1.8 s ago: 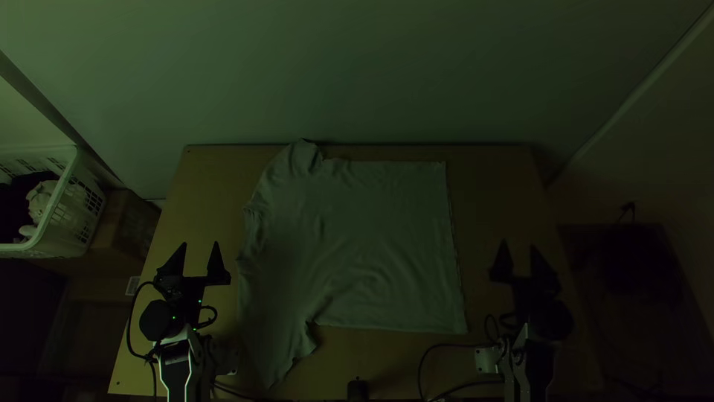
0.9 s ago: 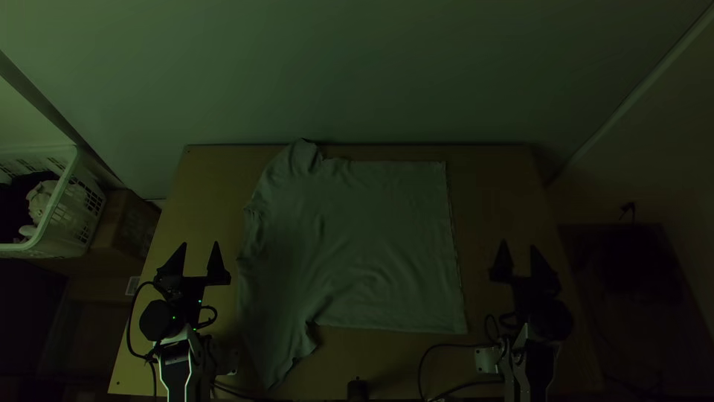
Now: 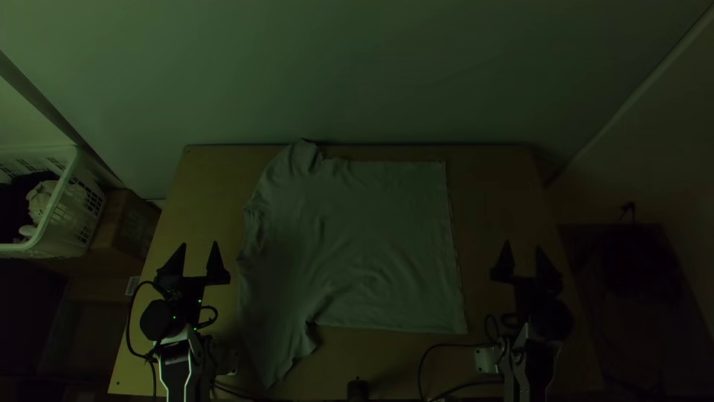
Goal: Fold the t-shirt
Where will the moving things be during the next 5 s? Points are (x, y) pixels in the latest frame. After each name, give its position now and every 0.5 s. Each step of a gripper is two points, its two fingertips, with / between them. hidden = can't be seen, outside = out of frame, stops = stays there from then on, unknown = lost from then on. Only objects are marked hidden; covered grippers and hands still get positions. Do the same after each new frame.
robot's left gripper: (186, 244)/(220, 242) (181, 236)/(217, 236) (162, 198)/(202, 198) (160, 147)/(200, 147) (191, 130)/(226, 129) (223, 129)/(254, 129) (244, 142)/(271, 142) (257, 156)/(282, 156) (259, 162)/(284, 164) (260, 162)/(285, 163) (255, 156)/(280, 157)
robot's right gripper: (505, 239)/(537, 246) (517, 226)/(553, 232) (530, 199)/(569, 205) (520, 159)/(558, 163) (501, 127)/(537, 130) (478, 123)/(510, 127) (458, 127)/(486, 134) (447, 133)/(475, 139) (447, 141)/(474, 148) (444, 143)/(468, 152) (428, 154)/(452, 162)

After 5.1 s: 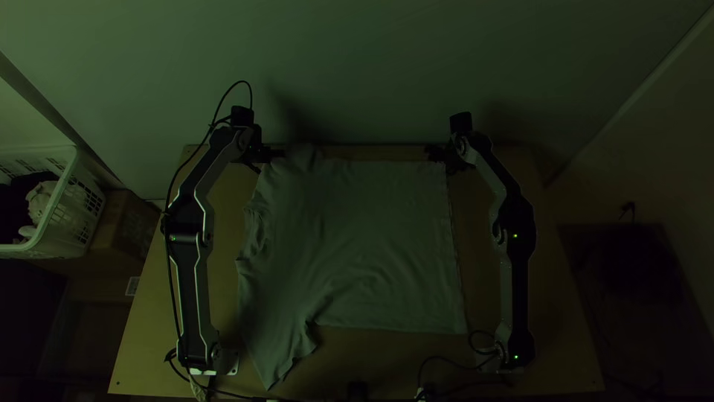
robot's left gripper: (253, 157)/(279, 158) (250, 157)/(276, 157) (247, 151)/(273, 150) (246, 146)/(267, 144) (251, 150)/(251, 150) (247, 165)/(247, 165) (241, 187)/(241, 187) (241, 212)/(241, 212) (225, 227)/(253, 225) (214, 247)/(246, 246) (225, 298)/(258, 299)
robot's right gripper: (429, 156)/(452, 164) (426, 157)/(450, 165) (432, 155)/(456, 161) (436, 148)/(461, 154) (440, 149)/(466, 153) (444, 164)/(471, 168) (442, 184)/(470, 187) (444, 207)/(472, 209) (454, 205)/(484, 210) (467, 219)/(499, 224) (462, 236)/(495, 240)

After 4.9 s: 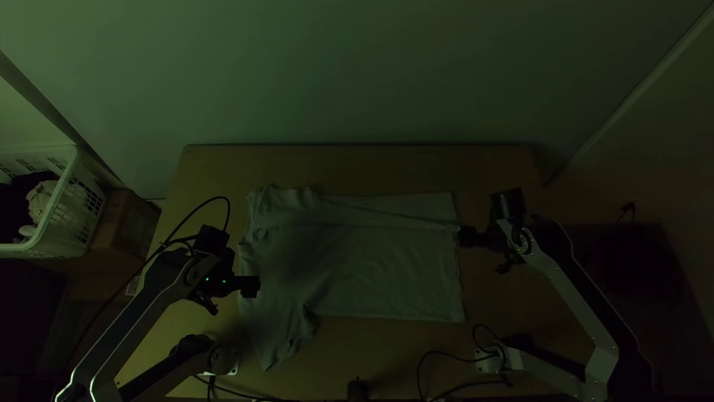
grey t-shirt: (344, 264) (344, 264) (344, 264) (343, 264) (344, 260) (344, 259) (343, 258) (343, 255) (344, 241) (345, 228) (345, 222)
robot's left gripper: (225, 290)/(257, 290) (227, 315)/(259, 317) (231, 323)/(263, 329) (238, 319)/(268, 329) (233, 301)/(264, 305) (232, 295)/(263, 298) (232, 294)/(264, 298) (248, 289)/(248, 289) (242, 257)/(242, 257) (244, 228)/(244, 228) (248, 208)/(248, 208)
robot's right gripper: (463, 236)/(496, 239) (457, 250)/(490, 252) (455, 254)/(488, 256) (454, 272)/(486, 272) (449, 309)/(481, 304) (448, 326)/(478, 318) (442, 325)/(471, 315) (436, 305)/(464, 296) (441, 275)/(471, 269) (436, 238)/(465, 234) (433, 215)/(461, 211)

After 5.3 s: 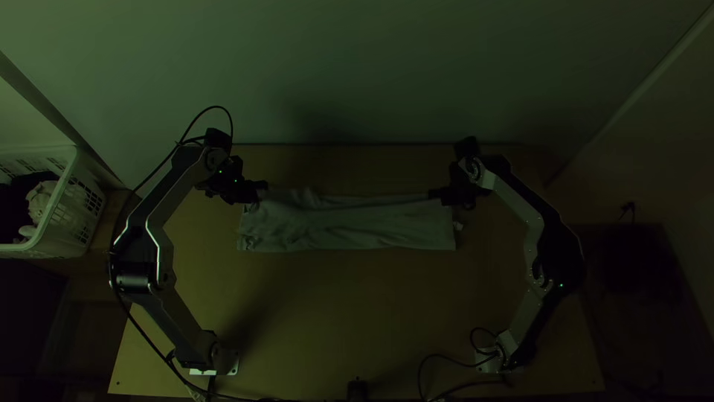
grey t-shirt: (346, 221) (346, 221) (346, 221) (346, 221) (346, 221) (336, 221) (312, 221) (288, 221) (269, 218) (284, 215) (305, 216)
robot's left gripper: (240, 202)/(268, 199) (245, 199)/(266, 190) (235, 216)/(250, 207) (234, 229)/(246, 220) (247, 228)/(258, 221) (267, 225)/(283, 219) (259, 227)/(279, 221) (210, 226)/(232, 218) (173, 212)/(201, 207) (219, 191)/(251, 198) (268, 186)/(299, 196)
robot's right gripper: (432, 203)/(460, 202) (450, 193)/(479, 194) (463, 164)/(494, 167) (469, 157)/(503, 161) (467, 156)/(501, 160) (463, 156)/(497, 160) (454, 176)/(487, 179) (461, 171)/(493, 174) (464, 173)/(496, 177) (472, 173)/(504, 178) (479, 180)/(511, 186)

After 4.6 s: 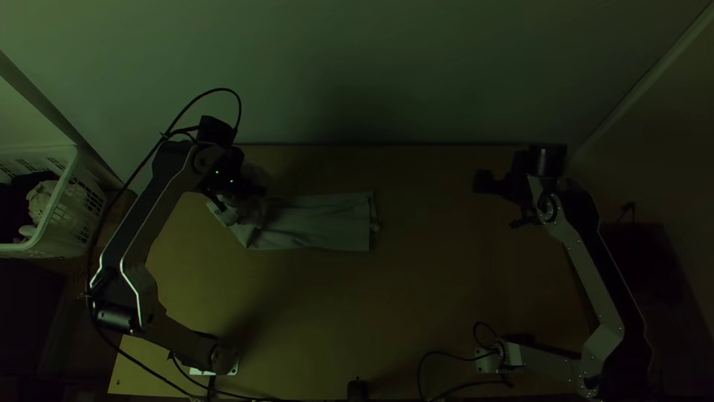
grey t-shirt: (289, 214) (309, 217) (324, 218) stops
robot's left gripper: (229, 190)/(261, 198) (276, 186)/(306, 196) (327, 199)/(354, 213) (361, 201)/(389, 207) (304, 150)/(334, 154) (189, 114)/(226, 115) (156, 175)/(195, 173) (170, 204)/(206, 202) (168, 216)/(205, 214) (161, 230)/(202, 229) (189, 244)/(223, 242)
robot's right gripper: (473, 174)/(506, 179) (479, 182)/(512, 189) (477, 192)/(509, 198) (472, 194)/(503, 200) (486, 159)/(521, 162) (531, 127)/(578, 128) (536, 187)/(584, 188) (521, 212)/(565, 213) (523, 227)/(566, 229) (511, 231)/(547, 234) (497, 239)/(527, 245)

